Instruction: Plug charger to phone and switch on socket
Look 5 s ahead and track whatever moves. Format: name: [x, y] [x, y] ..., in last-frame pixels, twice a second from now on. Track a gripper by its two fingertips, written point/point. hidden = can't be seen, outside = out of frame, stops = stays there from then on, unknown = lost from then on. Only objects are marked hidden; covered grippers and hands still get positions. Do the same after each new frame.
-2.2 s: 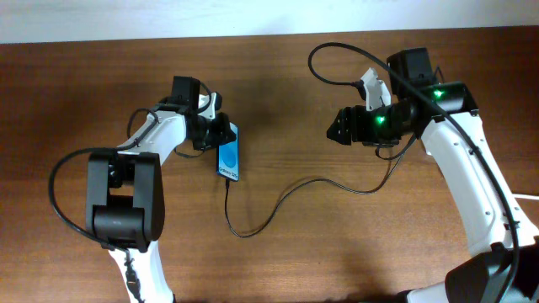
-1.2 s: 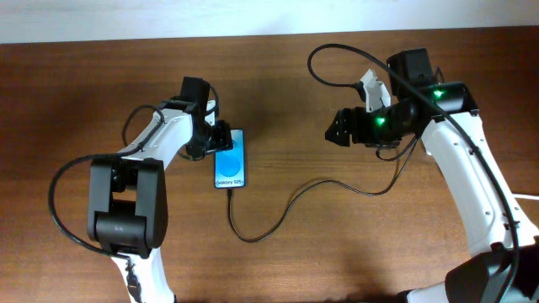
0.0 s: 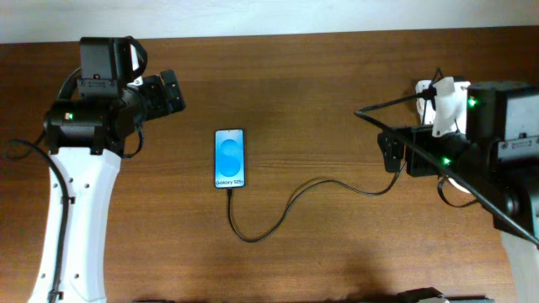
robot's right gripper: [381, 139]/[432, 134] [376, 121]/[427, 113] [370, 180]/[415, 171] [374, 181]/[418, 173] [403, 140]/[453, 142] [388, 150]/[429, 160] [473, 104]/[515, 125] [461, 116]/[498, 132] [448, 113]/[487, 122] [450, 118]/[487, 133] [448, 113]/[484, 127]

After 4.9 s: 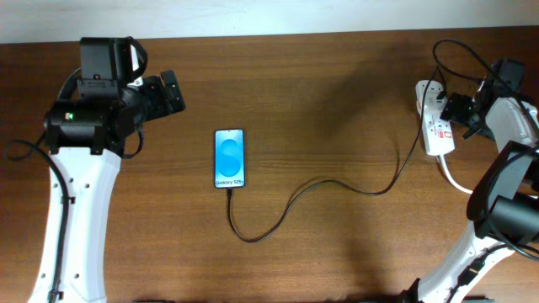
robot's right gripper: [449, 114]/[485, 128] [447, 115]/[483, 130] [445, 114]/[479, 129] [443, 117]/[477, 132] [446, 112]/[481, 128] [444, 113]/[477, 130] [443, 115]/[475, 132] [423, 122]/[455, 136] [456, 108]/[488, 126] [449, 114]/[479, 132] [446, 117]/[477, 134]

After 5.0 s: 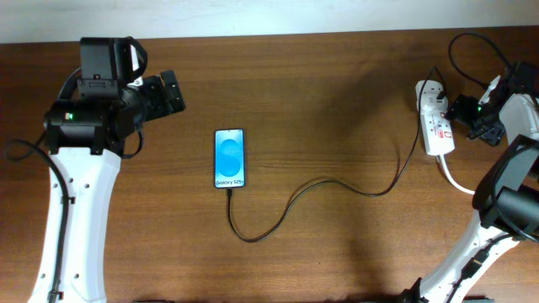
robot's right gripper: [446, 117]/[477, 134] [445, 113]/[475, 130] [444, 114]/[474, 132] [443, 116]/[472, 134] [445, 113]/[473, 133] [445, 115]/[474, 135] [445, 115]/[473, 134] [443, 114]/[472, 133] [441, 117]/[470, 135] [458, 103]/[491, 123] [454, 105]/[509, 116]

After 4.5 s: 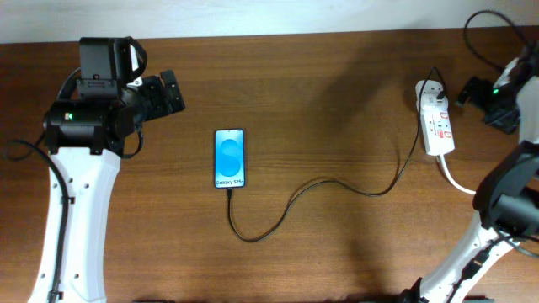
robot's left gripper: [125, 105]/[172, 91] [124, 105]/[172, 91] [124, 105]/[172, 90] [124, 105]/[172, 91] [124, 105]/[172, 91] [124, 105]/[172, 91] [121, 159]/[171, 153] [142, 190]/[189, 193] stops
robot's right gripper: [458, 103]/[491, 123] [454, 105]/[509, 116] [448, 153]/[511, 153] [375, 173]/[421, 159] [365, 191]/[408, 177] stops

